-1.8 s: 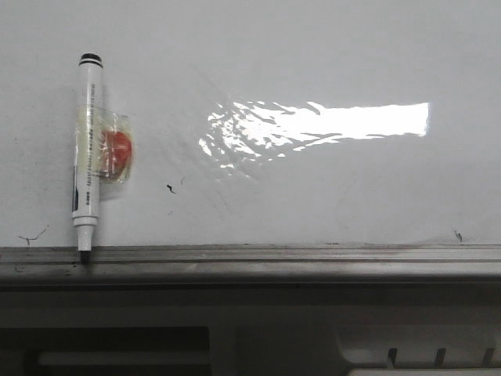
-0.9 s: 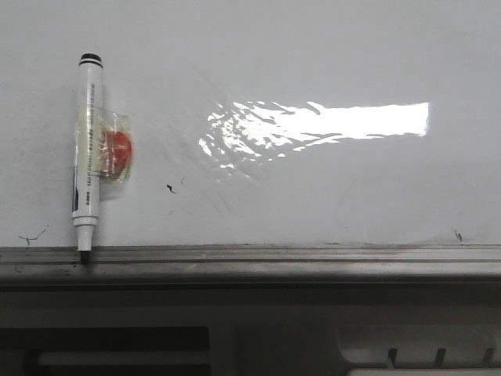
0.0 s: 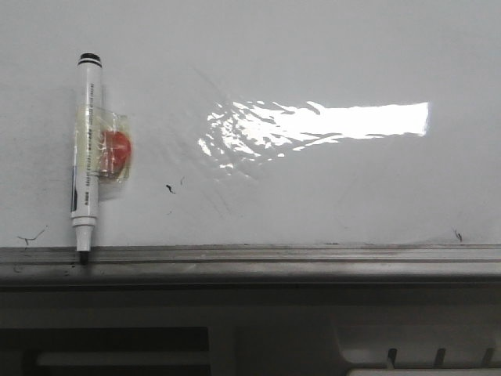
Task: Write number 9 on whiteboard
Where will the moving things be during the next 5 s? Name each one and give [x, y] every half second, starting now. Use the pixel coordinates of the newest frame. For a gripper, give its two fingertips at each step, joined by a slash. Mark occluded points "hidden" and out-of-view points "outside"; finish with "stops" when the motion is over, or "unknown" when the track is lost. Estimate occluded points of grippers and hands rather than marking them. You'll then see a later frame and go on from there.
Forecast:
white marker with taped red magnet: [90, 155] [93, 155] [91, 155] [92, 155] [116, 132] [155, 103] [201, 74] [246, 45] [317, 24] [365, 13] [413, 2]
left gripper: outside outside [51, 139]/[6, 169] [112, 172]/[66, 194] [137, 189]/[108, 194] [138, 167]/[120, 169] [129, 124]/[119, 133] [121, 81]/[118, 96] outside outside outside

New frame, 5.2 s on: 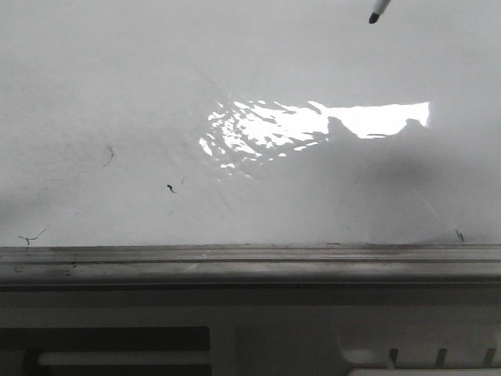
white marker with taped red magnet: [423, 0] [374, 0] [341, 14] [357, 2] [357, 106] [334, 76] [280, 6] [241, 23] [243, 33] [237, 57] [217, 70]
left gripper: outside outside outside outside outside outside [103, 45]/[92, 53] [303, 156]/[238, 154] [318, 181]/[260, 174] [300, 209]/[250, 201] [267, 199]/[224, 194]
right gripper: outside outside [335, 0]/[352, 0] outside [313, 120]/[341, 121] [315, 119]/[343, 121] outside outside outside outside outside

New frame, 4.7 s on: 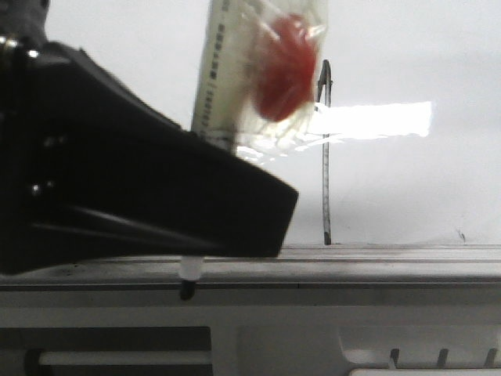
white marker with taped red magnet: [233, 70] [207, 69] [182, 67] [178, 78] [190, 98] [202, 117] stops
left gripper: [287, 223]/[239, 215] [253, 183]/[214, 180] [219, 144]/[190, 146] [190, 130]/[149, 136] [164, 134]/[98, 143] [138, 139]/[47, 150] outside outside outside outside outside

